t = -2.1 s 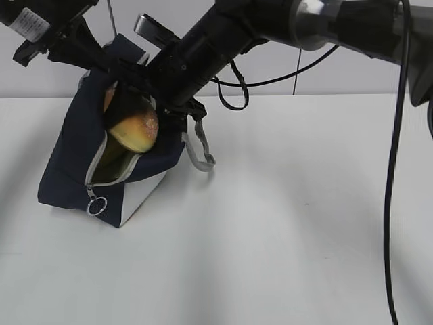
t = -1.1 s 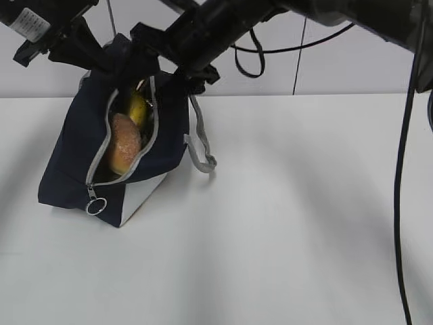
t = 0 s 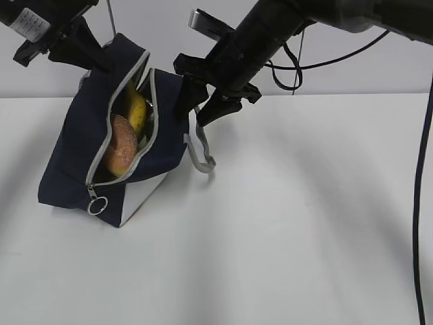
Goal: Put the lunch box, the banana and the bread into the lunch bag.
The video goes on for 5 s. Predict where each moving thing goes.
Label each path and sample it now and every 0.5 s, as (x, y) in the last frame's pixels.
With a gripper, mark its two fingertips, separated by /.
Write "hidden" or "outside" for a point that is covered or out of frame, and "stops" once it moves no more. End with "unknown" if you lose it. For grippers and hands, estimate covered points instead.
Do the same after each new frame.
navy lunch bag: (114, 139) (115, 137) (132, 126) (182, 115) (180, 119) (193, 126) (199, 131) (194, 133) stops
yellow banana: (135, 113) (137, 113) (149, 109) (184, 96) (186, 104) hidden hidden (201, 110) stops
robot's left gripper: (111, 69)/(111, 69) (111, 69)/(111, 69) (120, 61)/(120, 61) (155, 61)/(155, 61) (163, 69)/(163, 69) (150, 74)/(160, 64) (127, 64)/(145, 48) (80, 31)/(104, 20) (30, 75)/(58, 64) (22, 106)/(49, 98) (25, 106)/(50, 98)
robot's right gripper: (177, 116)/(197, 121) (177, 120)/(178, 121) (188, 87)/(188, 88) (218, 64)/(219, 64) (220, 64)/(220, 65) (207, 57)/(225, 62) (219, 38)/(246, 42) (205, 40)/(237, 33) (248, 98)/(279, 87) (281, 195)/(310, 181) (279, 166)/(308, 155)

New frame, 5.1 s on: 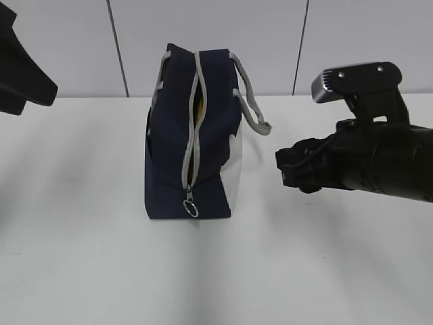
robot's left gripper: (25, 105)/(50, 97) (31, 107)/(55, 100) (32, 110)/(56, 102) stops
robot's right gripper: (278, 165)/(307, 154) (260, 180)/(286, 170) (218, 198)/(240, 180) (203, 235)/(218, 218) (189, 223)/(202, 208) (191, 214)/(199, 205) (189, 215)/(196, 207) (193, 212)/(193, 212) (189, 210)/(189, 210) (191, 205)/(191, 205) (185, 195)/(185, 195)

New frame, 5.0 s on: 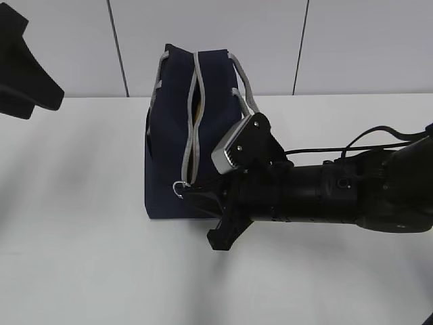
navy lunch bag: (193, 133) (194, 132) (194, 131) (189, 130) (187, 129) (187, 127) (186, 125) (187, 119) (196, 116) (195, 116) (194, 121)
robot's left gripper: (34, 109)/(58, 102) (36, 109)/(59, 101) (37, 106)/(60, 98) (39, 97)/(62, 91) (66, 97)/(86, 93) (85, 100)/(101, 100) (88, 82)/(101, 81) (99, 88)/(110, 87) (101, 84)/(112, 83) (108, 85)/(118, 85) (115, 78)/(125, 79)
robot's right gripper: (186, 196)/(186, 196) (177, 175)/(177, 175) (169, 151)/(169, 151) (159, 118)/(159, 118) (160, 98)/(160, 98) (169, 84)/(169, 84) (170, 68)/(170, 68) (177, 48)/(177, 48) (209, 33)/(209, 33) (193, 25)/(193, 25) (189, 46)/(189, 46)

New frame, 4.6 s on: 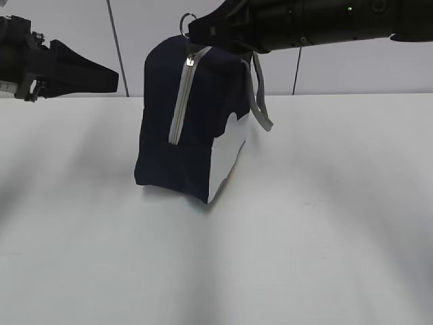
navy lunch bag: (194, 116) (194, 123) (194, 125) (194, 126) (195, 127) (196, 129) (195, 128) (193, 127) (190, 127) (186, 131) (181, 138)
robot's left gripper: (108, 83)/(118, 82) (125, 86)/(135, 88) (145, 84)/(156, 86) (156, 89)/(163, 90) (158, 90)/(161, 90) (160, 97)/(161, 98) (161, 97)/(161, 97) (160, 108)/(161, 108) (161, 112)/(161, 112) (160, 122)/(160, 122) (151, 129)/(151, 129)
robot's right gripper: (192, 33)/(192, 33) (189, 47)/(189, 47) (189, 49)/(189, 49) (189, 50)/(189, 50) (189, 55)/(189, 55) (189, 55)/(189, 55) (192, 45)/(192, 45) (198, 31)/(198, 31) (190, 16)/(190, 16) (177, 14)/(177, 14) (175, 18)/(175, 18)

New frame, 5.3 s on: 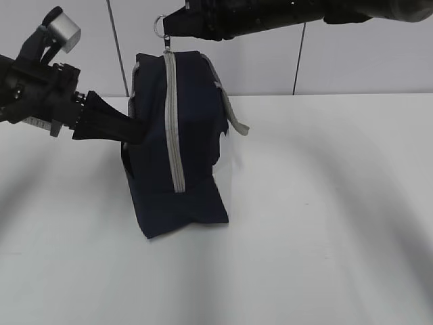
navy lunch bag: (178, 142) (176, 145) (175, 149) (176, 149) (177, 148) (178, 147) (176, 149) stops
robot's left gripper: (145, 137)/(145, 137) (139, 148)/(140, 148) (137, 153)/(137, 153) (134, 158)/(134, 158) (137, 154)/(137, 154) (138, 134)/(141, 134) (121, 75)/(132, 68) (118, 38)/(133, 26) (134, 60)/(149, 49) (142, 65)/(157, 56) (147, 70)/(158, 63)
robot's right gripper: (170, 25)/(170, 25) (167, 34)/(167, 34) (180, 42)/(180, 42) (187, 53)/(187, 53) (184, 39)/(184, 39) (180, 38)/(180, 38) stops

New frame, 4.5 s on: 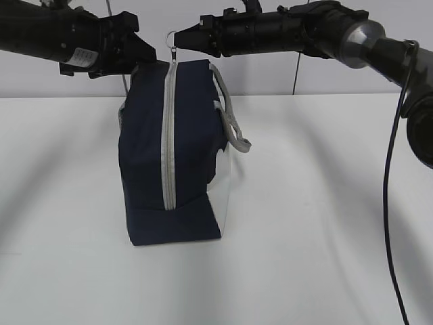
robot's left gripper: (142, 65)/(156, 56) (147, 70)/(158, 63) (153, 67)/(154, 67) (161, 66)/(162, 66) (165, 58)/(165, 58) (166, 59)/(167, 58) (167, 58)/(168, 57) (167, 58)/(168, 57) (167, 55)/(173, 53) (162, 51)/(180, 43) (164, 53)/(181, 45)
robot's right gripper: (180, 39)/(180, 39) (180, 39)/(180, 39) (180, 39)/(180, 39) (186, 41)/(186, 41) (193, 57)/(193, 57) (195, 70)/(195, 70) (196, 79)/(196, 79) (199, 83)/(199, 83) (201, 84)/(209, 89) (197, 59)/(211, 68) (194, 63)/(208, 70)

